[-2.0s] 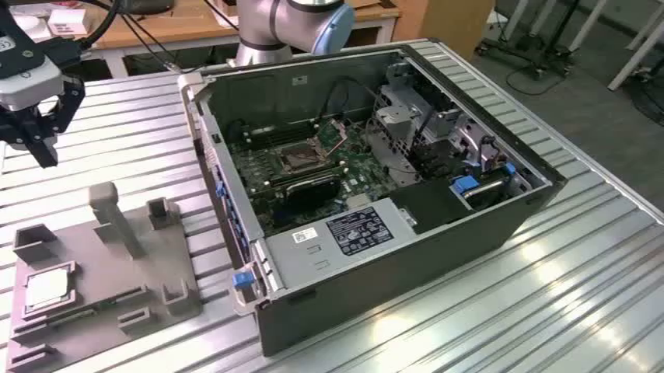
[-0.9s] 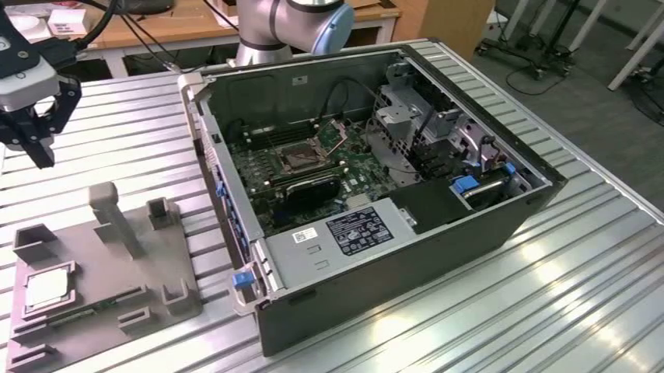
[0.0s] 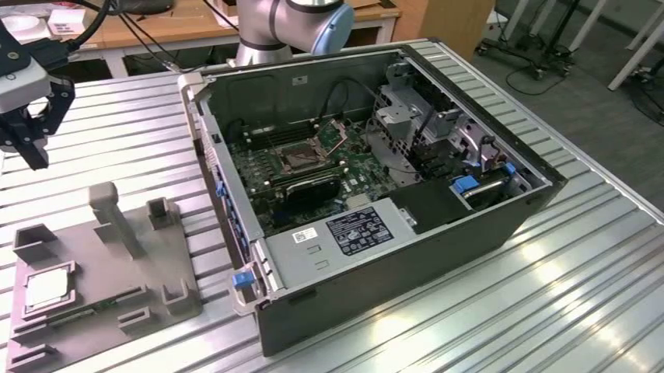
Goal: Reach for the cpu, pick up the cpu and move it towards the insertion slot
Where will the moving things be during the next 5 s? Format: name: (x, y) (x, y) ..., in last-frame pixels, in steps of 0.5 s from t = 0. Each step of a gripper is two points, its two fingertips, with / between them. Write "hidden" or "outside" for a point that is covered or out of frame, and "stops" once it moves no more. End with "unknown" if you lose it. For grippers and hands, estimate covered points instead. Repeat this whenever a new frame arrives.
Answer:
gripper: (45, 163)/(44, 164) (42, 164)/(42, 164) (41, 164)/(41, 164) (40, 165)/(39, 165) (38, 165)/(37, 165) (35, 166)/(34, 166) (30, 167)/(30, 167) (27, 167)/(26, 168) (23, 168)/(22, 168) (9, 171)/(8, 172) (5, 173)/(4, 173)

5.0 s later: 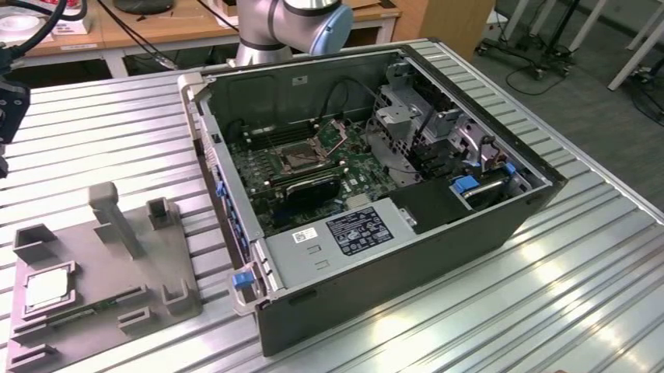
gripper: (5, 173)/(4, 173) (5, 173)/(4, 173) (5, 173)/(4, 173) (5, 173)/(4, 173) (5, 173)/(4, 173) (5, 173)/(4, 173) (3, 175)/(3, 175) (0, 181)/outside outside outside outside

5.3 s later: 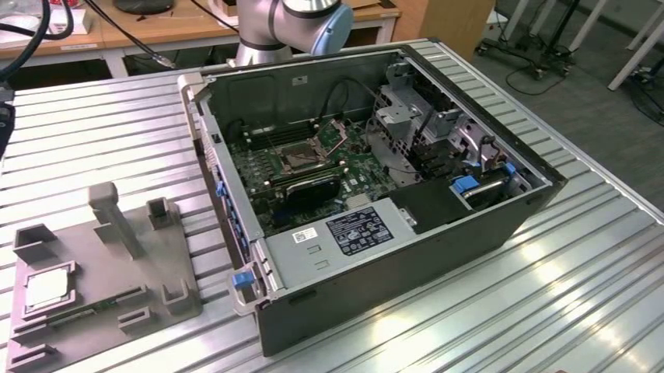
gripper: outside (0, 192)/outside (4, 191)/outside (7, 190)/outside (11, 189)/outside (14, 188)/outside (18, 186)/outside (22, 187)/outside (27, 195)/outside (31, 205)/outside (35, 213)/outside

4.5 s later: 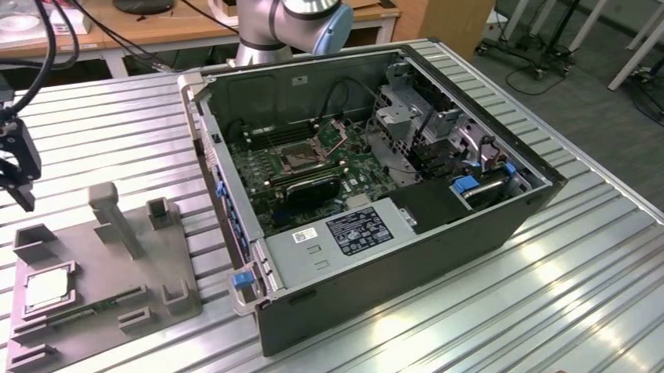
gripper: (31, 205)/outside (35, 213)/outside (39, 220)/outside (42, 228)/outside (45, 234)/outside (49, 240)/outside (53, 244)/outside (57, 249)/outside (59, 252)/outside stops

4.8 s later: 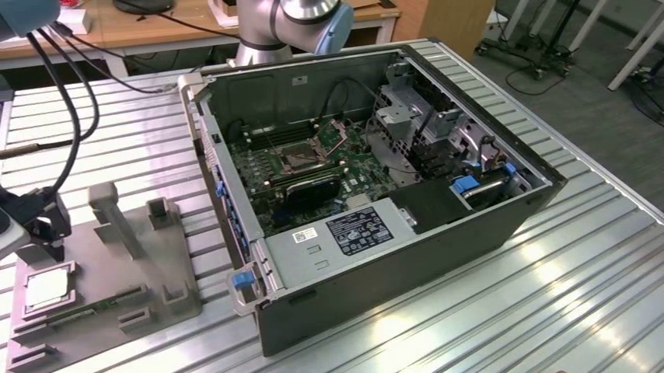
gripper: (61, 255)/outside (63, 257)/(1, 277) (65, 259)/(3, 279) (67, 261)/(7, 281) (70, 265)/(11, 284) (72, 267)/(13, 286) (73, 267)/(15, 287) (73, 268)/(15, 287) (75, 269)/(17, 288) (78, 272)/(21, 290) (78, 276)/(22, 294)

